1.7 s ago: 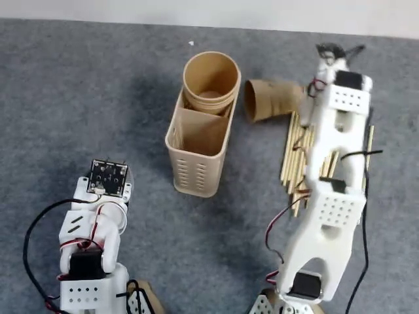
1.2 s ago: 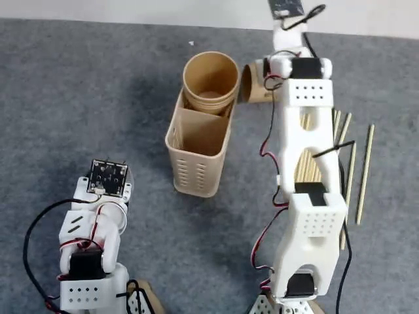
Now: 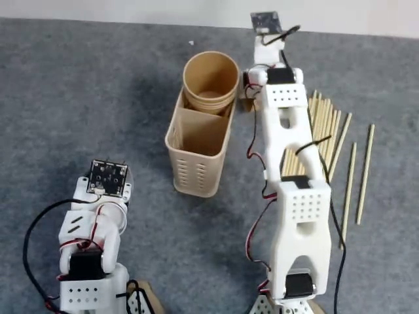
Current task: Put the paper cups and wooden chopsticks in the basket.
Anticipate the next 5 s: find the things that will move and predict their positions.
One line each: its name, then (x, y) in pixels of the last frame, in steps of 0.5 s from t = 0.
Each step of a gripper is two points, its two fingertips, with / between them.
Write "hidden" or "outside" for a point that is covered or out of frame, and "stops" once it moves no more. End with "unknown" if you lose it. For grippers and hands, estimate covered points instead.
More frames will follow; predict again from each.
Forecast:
brown paper cup: (267, 90) (274, 89) (280, 89) (285, 72) (307, 35) (240, 83) (209, 104) (216, 93) (221, 81) (215, 75) (211, 74)
right gripper: (258, 93)/(275, 92) (272, 92)/(284, 92) (285, 92)/(292, 92) (300, 74)/(305, 75) (331, 42)/(337, 44) (266, 90)/(272, 88) (235, 108)/(241, 106) (244, 95)/(249, 93) (244, 78)/(250, 77) (234, 62)/(256, 57) (252, 64)/(278, 60)

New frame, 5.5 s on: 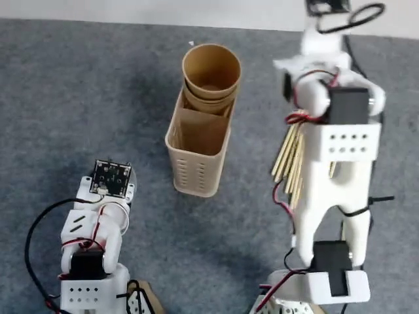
wooden chopstick: (365, 174) (365, 174) (365, 174) (365, 174) (365, 174) (365, 174) (363, 174) (357, 173) (351, 119) (314, 49) (317, 54)
wooden chopstick: (348, 196) (348, 196) (348, 196) (348, 196) (348, 196) (348, 196) (348, 196) (349, 195) (346, 138) (308, 65) (310, 73)
right gripper: (291, 77)/(306, 77) (241, 75)/(249, 73) (232, 88)/(239, 86) (242, 80)/(250, 78) (284, 100)/(297, 101) (343, 149)/(363, 156) (344, 167)/(364, 174) (347, 175)/(359, 178) (345, 124)/(353, 127) (308, 58)/(316, 58) (297, 78)/(310, 77)

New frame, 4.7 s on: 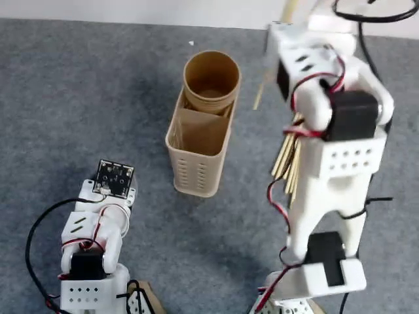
wooden chopstick: (280, 33) (342, 69) (312, 69) (234, 55) (206, 80) (192, 114) (189, 121) stops
wooden chopstick: (275, 49) (333, 88) (300, 92) (229, 73) (219, 91) (224, 120) (225, 126) stops
right gripper: (274, 43)/(282, 41) (312, 101)/(329, 101) (281, 106)/(297, 106) (219, 78)/(232, 75) (227, 77)/(249, 73) (253, 83)/(286, 78) (315, 106)/(342, 109) (324, 141)/(344, 146) (326, 152)/(343, 156) stops

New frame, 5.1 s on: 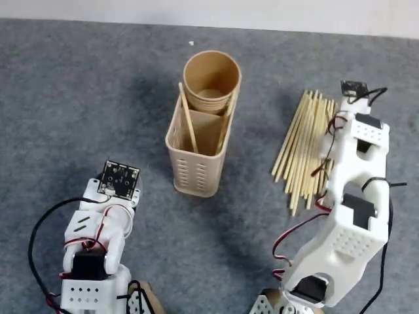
wooden chopstick: (340, 160) (344, 162) (344, 161) (330, 129) (307, 76) (283, 23) (225, 56) (232, 108) (217, 128) stops
wooden chopstick: (335, 159) (340, 160) (341, 160) (326, 160) (301, 160) (276, 160) (263, 167) stops
right gripper: (327, 149)/(342, 153) (336, 153)/(352, 158) (338, 156)/(349, 159) (326, 122)/(335, 124) (303, 63)/(314, 65) (281, 4)/(293, 5) (215, 79)/(227, 79) (215, 94)/(257, 82) (295, 82)/(334, 77) (319, 125)/(344, 128) (326, 149)/(344, 154)

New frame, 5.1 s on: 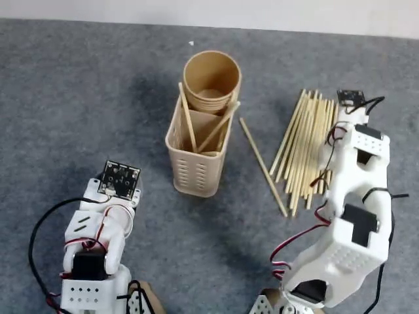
wooden chopstick: (336, 159) (334, 158) (338, 138) (340, 60) (239, 55) (201, 91) (183, 138) (182, 144) stops
wooden chopstick: (331, 150) (331, 150) (337, 130) (341, 50) (236, 44) (195, 78) (188, 130) stops
wooden chopstick: (322, 147) (322, 147) (322, 147) (322, 147) (322, 147) (322, 147) (322, 147) (322, 146) (323, 146) (324, 145) (340, 123)
wooden chopstick: (318, 145) (318, 145) (318, 145) (318, 145) (318, 145) (318, 145) (318, 145) (318, 145) (320, 145) (322, 145) (338, 123)
right gripper: (326, 153)/(343, 158) (326, 155)/(337, 158) (331, 140)/(339, 142) (324, 80)/(336, 81) (227, 75)/(242, 73) (200, 100)/(217, 95) (234, 96)/(262, 86) (315, 118)/(334, 118) (316, 131)/(332, 132) (318, 145)/(330, 146) (330, 139)/(339, 141)

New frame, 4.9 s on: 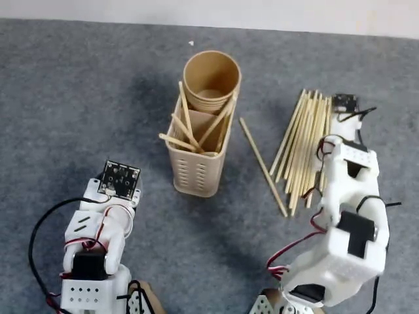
wooden chopstick: (326, 147) (341, 147) stops
wooden chopstick: (325, 145) (333, 64) (244, 51) (196, 80) (201, 111) (203, 124) stops
wooden chopstick: (323, 145) (331, 64) (240, 51) (190, 78) (194, 109) (195, 121) stops
wooden chopstick: (317, 158) (318, 159) (318, 159) (318, 159) (318, 159) (318, 159) (318, 159) (321, 149) (319, 105) (239, 82) (196, 86)
wooden chopstick: (314, 148) (316, 148) (316, 148) (316, 148) (316, 148) (316, 148) (316, 148) (320, 139) (320, 92) (241, 63) (186, 69)
right gripper: (319, 156)/(328, 158) (316, 89)/(328, 91) (235, 82)/(249, 80) (213, 100)/(227, 95) (260, 85)/(278, 81) (292, 109)/(310, 108) (310, 152)/(326, 156) (313, 154)/(323, 157) (309, 116)/(319, 117) (233, 88)/(248, 85) (194, 111)/(207, 105)

